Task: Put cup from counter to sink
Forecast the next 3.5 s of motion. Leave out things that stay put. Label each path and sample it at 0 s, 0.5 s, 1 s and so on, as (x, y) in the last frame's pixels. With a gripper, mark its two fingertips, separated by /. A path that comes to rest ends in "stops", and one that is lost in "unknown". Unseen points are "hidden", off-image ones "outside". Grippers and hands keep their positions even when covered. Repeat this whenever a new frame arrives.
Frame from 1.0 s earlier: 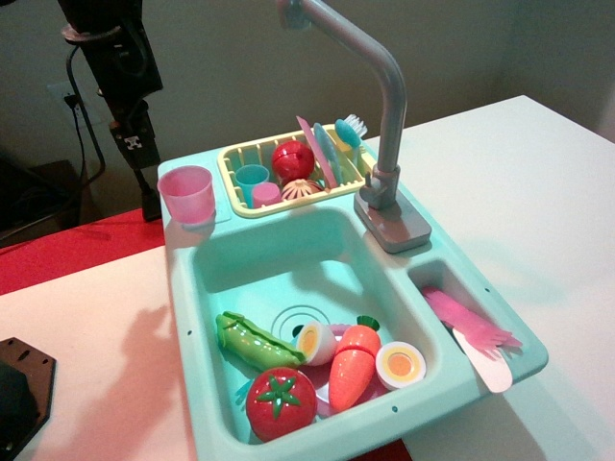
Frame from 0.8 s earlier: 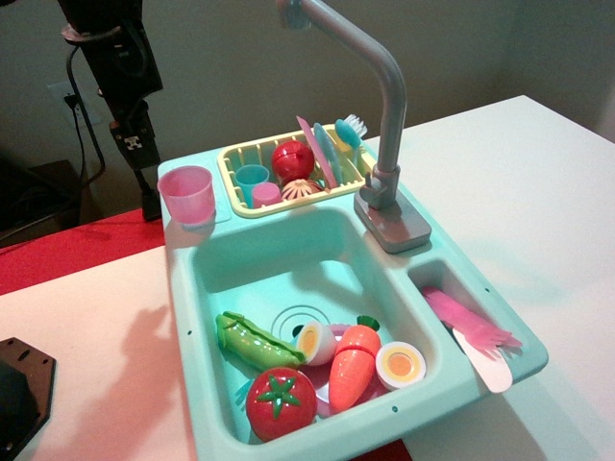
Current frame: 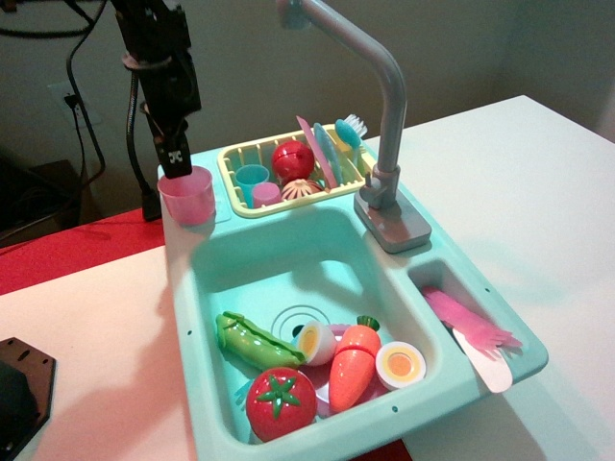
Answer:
pink translucent cup: (187, 195) (177, 196) (169, 198) (201, 199) (241, 233) (272, 265) (284, 296) (265, 286)
black robot gripper: (179, 177)/(181, 154) (173, 194)/(175, 172) (170, 199)/(171, 188) (202, 198)/(202, 188) (242, 231)/(241, 221) (273, 263)/(271, 252) (282, 296)/(279, 281) (257, 278)/(254, 256)

